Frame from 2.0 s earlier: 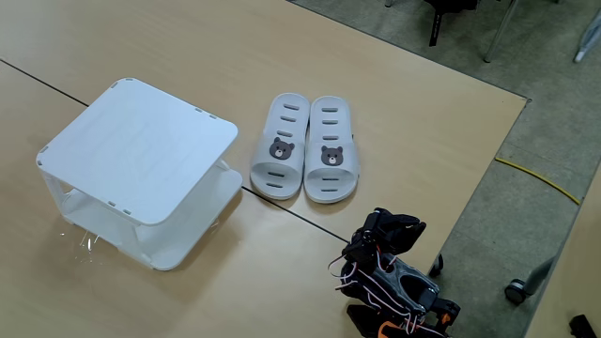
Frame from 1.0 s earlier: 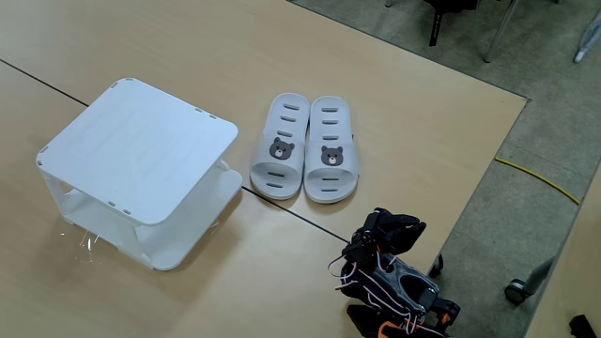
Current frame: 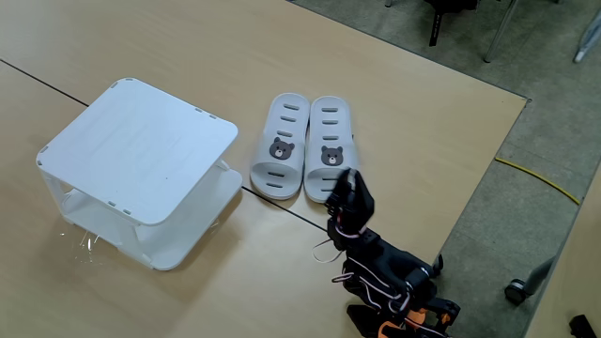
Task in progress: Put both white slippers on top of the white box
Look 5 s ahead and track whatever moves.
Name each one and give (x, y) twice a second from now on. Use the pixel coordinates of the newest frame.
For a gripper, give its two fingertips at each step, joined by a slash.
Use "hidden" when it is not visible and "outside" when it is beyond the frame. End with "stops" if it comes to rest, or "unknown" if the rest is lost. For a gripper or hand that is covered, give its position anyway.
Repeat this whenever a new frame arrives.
white bear slipper: (281, 146) (281, 146) (281, 146) (281, 146) (281, 145) (281, 142) (281, 138) (284, 133) (288, 98) (301, 63) (214, 123)
black robot gripper: (350, 169)/(357, 171) (299, 183)/(301, 187) (273, 188)/(272, 194) (285, 173)/(283, 182) (283, 158)/(278, 173) (280, 144)/(277, 163) (277, 130)/(276, 154) (285, 124)/(285, 139) (290, 86)/(289, 97) (305, 52)/(304, 63) (231, 108)/(234, 119)

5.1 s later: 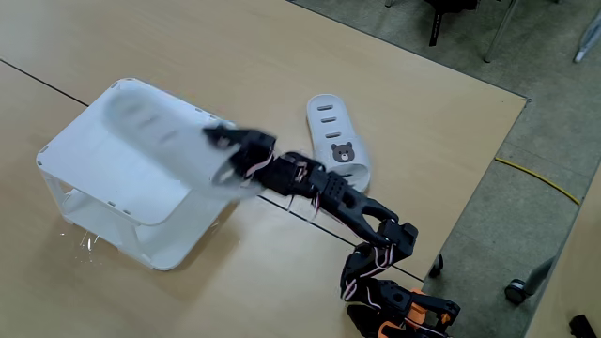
white bear slipper: (182, 146) (162, 174) (113, 163) (115, 166) stops
black robot gripper: (203, 130)/(208, 140) (178, 153)/(182, 160) (116, 146)/(122, 155) (116, 149)/(122, 159) (117, 148)/(124, 168) (152, 154)/(156, 170) (187, 159)/(189, 172) (224, 165)/(224, 175) (269, 171)/(270, 181) (314, 177)/(315, 186) (344, 177)/(344, 186)

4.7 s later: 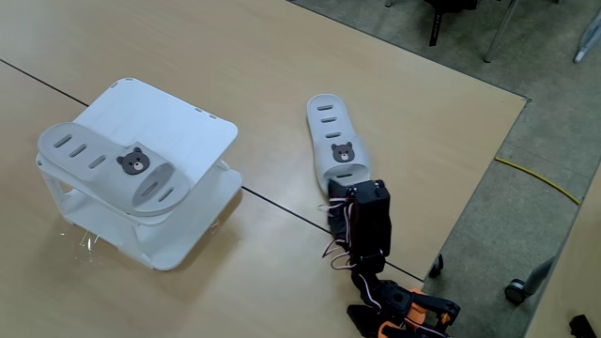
white bear slipper: (339, 147) (339, 147) (339, 147) (339, 146) (338, 146) (337, 146) (351, 83) (364, 54) (254, 89) (208, 117) (168, 125)
black robot gripper: (332, 179)/(333, 189) (352, 175)/(350, 185) (352, 166)/(347, 183) (338, 148)/(335, 172) (337, 140)/(335, 160) (343, 137)/(340, 149) (352, 65)/(350, 76) (364, 35)/(362, 46) (256, 68)/(259, 77) (212, 96)/(216, 104) (169, 106)/(174, 115)

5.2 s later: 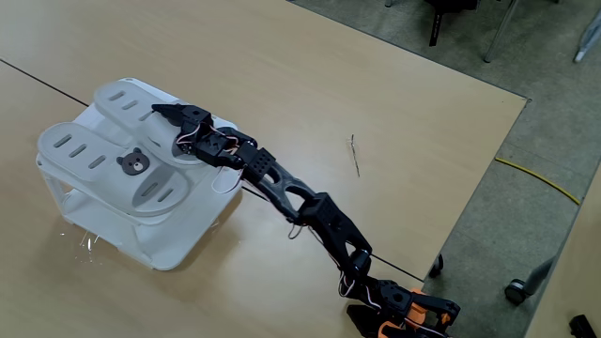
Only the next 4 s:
black robot gripper: (152, 106)/(158, 115) (155, 102)/(161, 114) (170, 111)/(177, 129) (184, 119)/(194, 144) (199, 128)/(210, 159) (233, 76)/(231, 84) (300, 116)/(292, 120) (373, 188)/(381, 189) (421, 218)/(426, 223)

